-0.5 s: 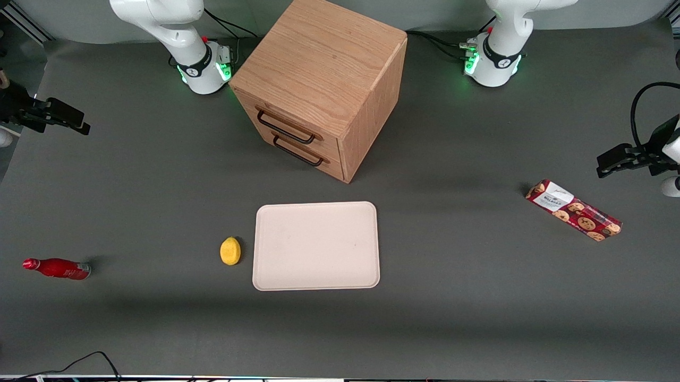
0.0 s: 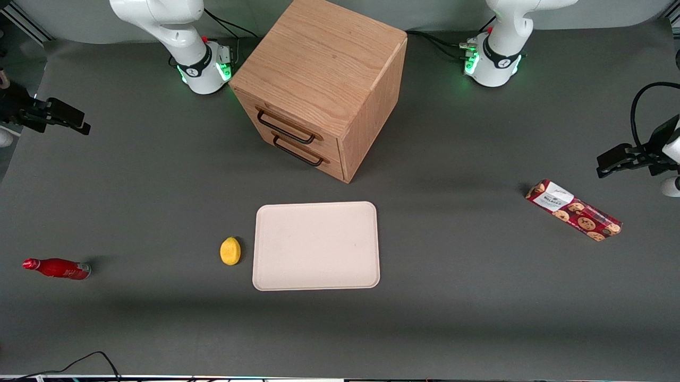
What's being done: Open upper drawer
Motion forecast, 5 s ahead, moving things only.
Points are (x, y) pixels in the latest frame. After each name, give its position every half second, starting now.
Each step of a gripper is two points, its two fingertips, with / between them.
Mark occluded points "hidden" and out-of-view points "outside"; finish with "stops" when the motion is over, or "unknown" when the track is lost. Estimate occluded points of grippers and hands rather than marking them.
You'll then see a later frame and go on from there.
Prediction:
gripper: (47, 129)/(88, 131) (53, 128)/(94, 130) (62, 123)/(102, 121) (99, 122)/(137, 100) (183, 107)/(207, 73) (222, 132)/(238, 98) (244, 151)/(260, 120) (260, 149)/(277, 121) (270, 153)/(288, 126) (272, 155)/(290, 129) (271, 158)/(289, 133)

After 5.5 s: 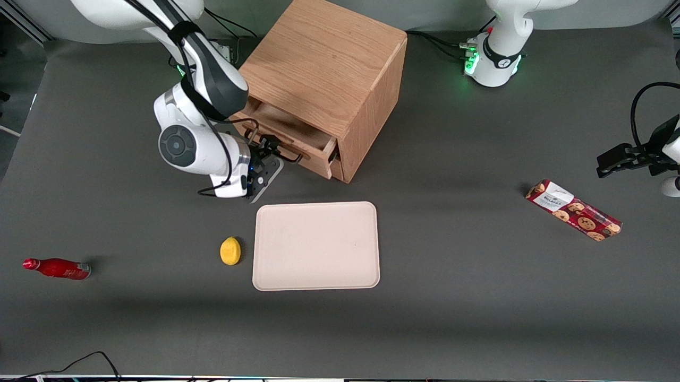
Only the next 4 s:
wooden upper drawer with black handle: (307, 101) (291, 125) (277, 147) (269, 158) (266, 163) (263, 167) stops
gripper: (258, 176)/(278, 152) (243, 200)/(263, 176) (219, 219)/(239, 194) (209, 234)/(230, 208) (211, 247)/(230, 220) (208, 246)/(226, 218) (180, 222)/(203, 193) (126, 141)/(165, 125) (110, 77)/(150, 75)

